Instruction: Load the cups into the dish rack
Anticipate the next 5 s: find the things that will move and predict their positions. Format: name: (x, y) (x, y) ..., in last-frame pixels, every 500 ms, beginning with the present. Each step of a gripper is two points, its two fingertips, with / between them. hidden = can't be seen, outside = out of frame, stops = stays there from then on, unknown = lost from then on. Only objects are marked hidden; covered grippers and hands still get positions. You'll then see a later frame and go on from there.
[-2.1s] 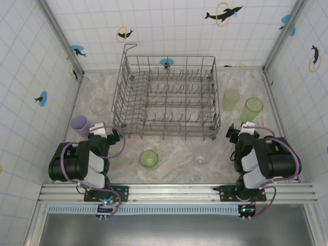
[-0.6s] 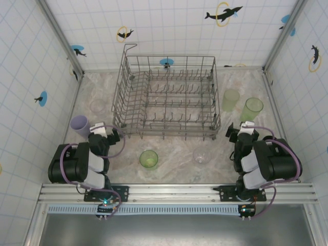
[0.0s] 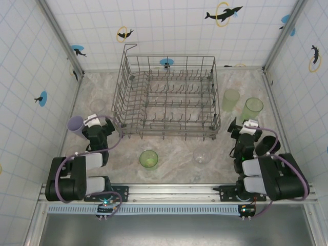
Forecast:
robot's left gripper: (89, 124)/(106, 117) (84, 114)/(100, 105) (81, 106)/(98, 95) (94, 113)/(107, 101) (99, 123)/(113, 111) (109, 139)/(122, 129) (114, 146)/(128, 137) (126, 147)/(143, 145) (135, 152)/(148, 151) (136, 154)/(145, 154) (139, 158)/(140, 158)
robot's right gripper: (236, 118)/(255, 123) (238, 112)/(256, 120) (234, 106)/(252, 113) (228, 106)/(247, 112) (224, 109)/(241, 115) (222, 108)/(241, 115) (222, 109)/(240, 116) (220, 109)/(239, 114) (223, 108)/(241, 115) (222, 111)/(240, 117) (224, 113)/(241, 120)

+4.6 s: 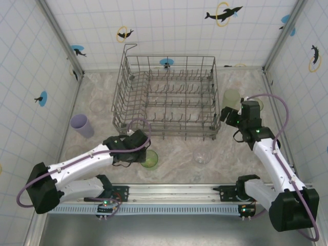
short green cup: (149, 159) (149, 154) (150, 150) (156, 142) (170, 131) (178, 120) (177, 105) (159, 100) (158, 95) (158, 90) (157, 87)
robot's left gripper: (136, 155)/(144, 155) (140, 157)/(141, 157) (141, 155)/(141, 155) (146, 144)/(147, 144) (162, 133)/(163, 133) (171, 121)/(172, 121) (169, 107)/(170, 107) (155, 103)/(155, 103) (151, 93)/(152, 93) (154, 91)/(154, 91) (155, 87)/(155, 87)
robot's right gripper: (223, 110)/(240, 117) (223, 113)/(240, 119) (223, 115)/(239, 122) (223, 115)/(239, 122) (218, 117)/(234, 122) (215, 113)/(231, 118) (215, 108)/(230, 112) (201, 102)/(214, 106) (188, 95)/(199, 100) (177, 85)/(185, 92) (170, 79)/(174, 88)

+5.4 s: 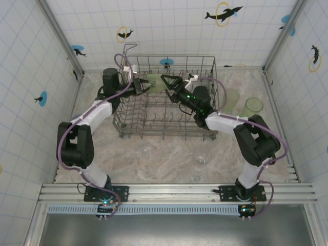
short green cup: (156, 84) (156, 83) (157, 83) (165, 81) (171, 86) (173, 84) (171, 79) (167, 80) (163, 81) (163, 83) (163, 84)
robot's left gripper: (155, 84)/(155, 84) (155, 83)/(156, 83) (155, 85)/(157, 84) (148, 84)/(156, 80) (130, 75)/(143, 69) (98, 78)/(113, 69) (89, 88)/(102, 78) (90, 97)/(103, 87) stops
robot's right gripper: (163, 76)/(164, 86) (161, 74)/(161, 83) (162, 75)/(162, 83) (169, 73)/(170, 81) (175, 79)/(182, 85) (174, 75)/(185, 79) (165, 74)/(178, 75) (159, 73)/(172, 71) (158, 76)/(170, 74) stops

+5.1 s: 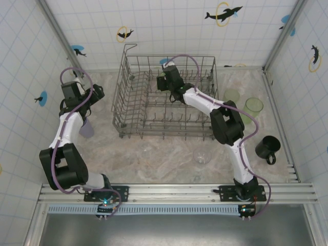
robot's right gripper: (159, 78)/(171, 77) (157, 80)/(170, 78) (154, 78)/(170, 75) (158, 66)/(176, 64) (176, 66)/(196, 64) (206, 78)/(226, 81) (228, 87)/(248, 92) (237, 94)/(255, 97) (239, 101)/(251, 103) (242, 107)/(248, 108) (243, 110)/(243, 110)

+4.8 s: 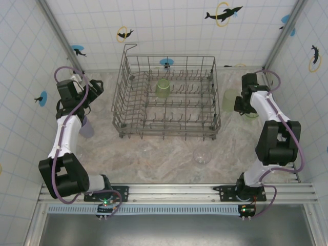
tall green cup: (251, 109) (252, 107) hidden hidden (195, 85) (190, 83) (185, 82) (181, 82) (177, 82) (173, 81) (172, 82)
robot's left gripper: (90, 93)/(102, 82) (89, 93)/(101, 82) (95, 91)/(105, 80) (103, 86)/(111, 75) (117, 78)/(126, 69) (130, 78)/(138, 68) (146, 78)/(152, 67) (155, 80)/(161, 68) (162, 80)/(167, 68) stops
robot's right gripper: (243, 110)/(244, 110) (244, 108)/(245, 108) (242, 93)/(243, 93) (214, 81)/(215, 81) (196, 83)/(196, 84) (189, 83)/(190, 83) (187, 80)/(187, 81) (183, 80)/(183, 80) (179, 82)/(179, 82) (175, 81)/(175, 81) (173, 83)/(173, 84)

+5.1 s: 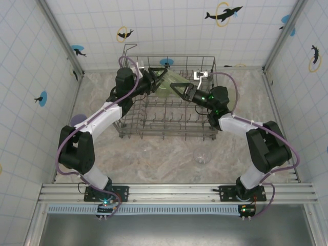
tall green cup: (172, 83) (170, 83) (172, 82) (176, 77) (175, 75) (179, 75) (181, 77) (182, 79) (182, 83) stops
robot's left gripper: (164, 78)/(166, 71) (161, 78)/(165, 71) (158, 78)/(165, 73) (167, 71)/(177, 68) (166, 67)/(177, 66) (172, 67)/(183, 67) (173, 69)/(184, 70) (175, 71)/(186, 73) (177, 74)/(188, 76) (173, 74)/(190, 77) (171, 68)/(188, 70)
robot's right gripper: (172, 84)/(172, 85) (176, 89)/(183, 91) (190, 98)/(203, 100) (205, 103)/(221, 104) (209, 107)/(227, 107) (211, 108)/(230, 108) (213, 108)/(232, 108) stops

